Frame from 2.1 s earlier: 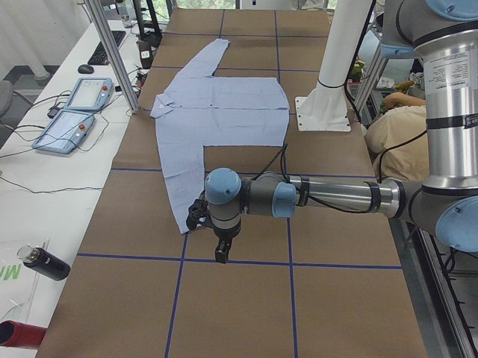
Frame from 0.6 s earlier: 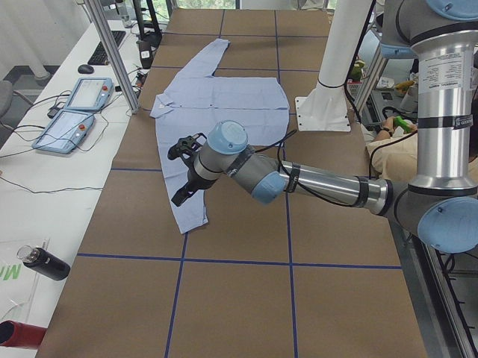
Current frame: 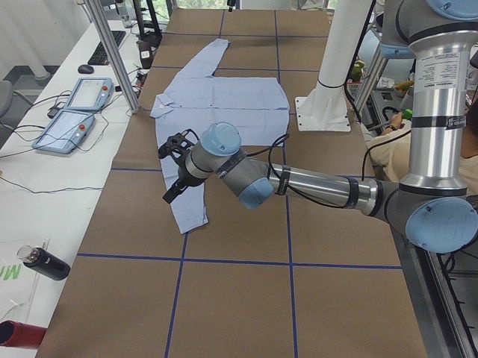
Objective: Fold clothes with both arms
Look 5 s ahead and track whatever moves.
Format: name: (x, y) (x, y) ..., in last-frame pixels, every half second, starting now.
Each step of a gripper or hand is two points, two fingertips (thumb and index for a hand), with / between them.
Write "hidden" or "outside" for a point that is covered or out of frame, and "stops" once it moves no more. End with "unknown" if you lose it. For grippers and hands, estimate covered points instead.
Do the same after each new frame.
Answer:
hand on the left: (400, 114)/(404, 112) (401, 112)/(406, 110) (403, 110)/(409, 107) outside outside outside outside (407, 105)/(412, 103) stops
robot's right gripper: (229, 13)/(228, 8) (221, 29)/(221, 24) (218, 33)/(218, 29) (216, 38)/(216, 34) (216, 40)/(216, 36) (217, 40)/(217, 36) (217, 40)/(217, 37) (217, 41)/(218, 38) stops

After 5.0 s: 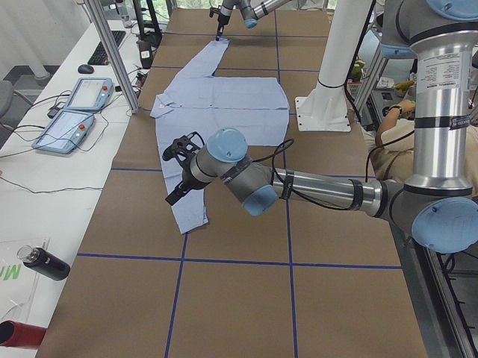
hand on the right: outside outside outside outside outside outside (402, 128)/(400, 125) (377, 124)/(374, 120) (358, 121)/(355, 118) (353, 122)/(349, 119) outside
robot's left gripper: (171, 200)/(190, 183) (173, 202)/(192, 184) (174, 204)/(193, 186) (174, 204)/(193, 186) (174, 207)/(193, 189) (174, 208)/(192, 190) (174, 210)/(192, 191) (173, 206)/(192, 189) (177, 205)/(192, 188) (187, 215)/(195, 195) (197, 223)/(201, 203)
robot's right gripper: (217, 41)/(217, 41) (208, 40)/(208, 40) (194, 56)/(194, 56) (182, 74)/(182, 74) (182, 89)/(182, 89) (184, 102)/(184, 101) (182, 106)/(187, 101) (177, 89)/(186, 79) (186, 59)/(192, 51) (203, 31)/(205, 23) (213, 17)/(212, 9)

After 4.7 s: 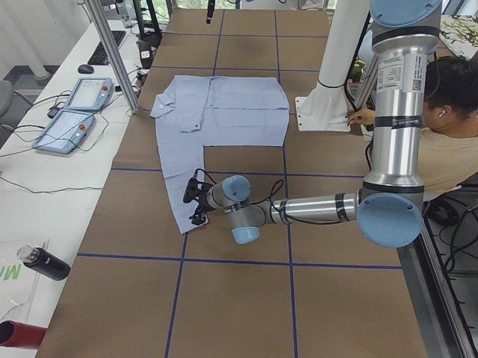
light blue shirt: (211, 127) (211, 127) (211, 127) (211, 127) (211, 127) (211, 127) (212, 124) (213, 122) (215, 118) (217, 115) (219, 112)
hand on the right: (351, 122)/(347, 119) outside outside outside outside outside outside (369, 118)/(366, 115) (370, 125)/(367, 122) (371, 127)/(367, 124) (372, 129)/(368, 127)
robot's left gripper: (191, 218)/(197, 197) (198, 224)/(201, 205) (194, 223)/(197, 207) (200, 224)/(203, 209) (202, 225)/(206, 209) (202, 218)/(203, 215) (199, 207)/(199, 207) (183, 175)/(184, 175) (184, 126)/(184, 126) (197, 92)/(197, 92) (201, 83)/(201, 83)
robot's right gripper: (208, 25)/(209, 17) (213, 15)/(213, 8) stops

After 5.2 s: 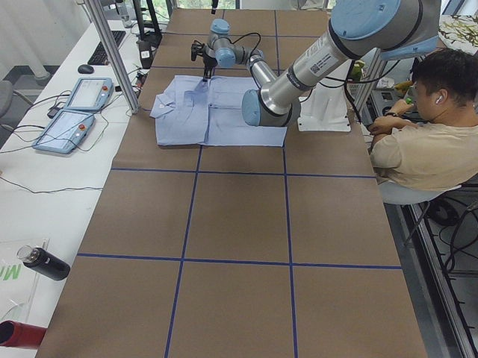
robot's left gripper: (205, 82)/(205, 81) (209, 82)/(209, 81) (218, 75)/(219, 70) (223, 73)/(225, 61) (230, 88)/(235, 75) (243, 113)/(249, 99) (259, 137)/(262, 122) (268, 147)/(269, 132) (275, 146)/(276, 135) (279, 147)/(279, 136) (281, 147)/(282, 137)
robot's right gripper: (213, 15)/(213, 8) (213, 15)/(213, 8) (213, 15)/(213, 8) (214, 21)/(215, 15) (229, 39)/(232, 34) (257, 56)/(259, 49) (269, 62)/(271, 55) stops

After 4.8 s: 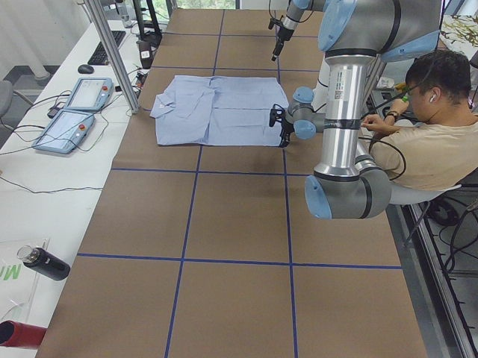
hand on the right: (367, 127)/(361, 124) (369, 125)/(363, 121) (382, 116)/(378, 111) (396, 105)/(394, 100) (404, 99)/(403, 95) (403, 100)/(401, 96) (402, 101)/(399, 97) (401, 101)/(398, 97) (400, 101)/(396, 98) outside outside
robot's left gripper: (280, 147)/(281, 137) (281, 147)/(282, 138) (281, 144)/(281, 139) (280, 140)/(280, 139) stops
robot's right gripper: (272, 62)/(273, 55) (273, 62)/(274, 55) (273, 62)/(274, 55) (273, 63)/(274, 56) (274, 66)/(275, 61) (274, 72)/(275, 67) (274, 77)/(274, 74) (273, 80)/(273, 77) stops

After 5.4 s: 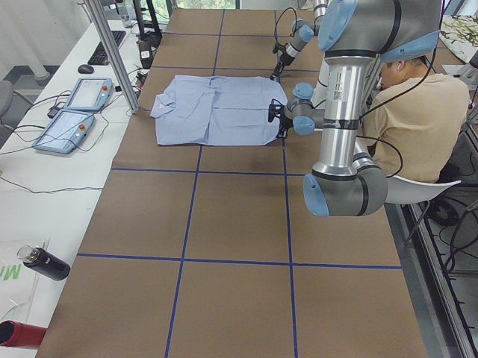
light blue shirt: (220, 111) (221, 107) (221, 104) (229, 102) (228, 104) (222, 106) (216, 109) (212, 110) (211, 110) stops
robot's left gripper: (278, 138)/(278, 137) (278, 135)/(278, 135) (283, 116)/(283, 115) (292, 90)/(292, 89) (254, 99)/(254, 99) (211, 103)/(211, 102) (187, 116)/(188, 116) (180, 127)/(180, 127) (176, 128)/(176, 127) (176, 131)/(179, 127) (187, 136)/(194, 123)
robot's right gripper: (270, 80)/(271, 79) (271, 79)/(271, 79) (274, 65)/(274, 65) (280, 39)/(280, 39) (256, 42)/(257, 42) (221, 45)/(222, 45) (204, 58)/(204, 58) (199, 64)/(199, 64) (198, 64)/(198, 64) (195, 67)/(197, 62) (195, 57)/(199, 50)

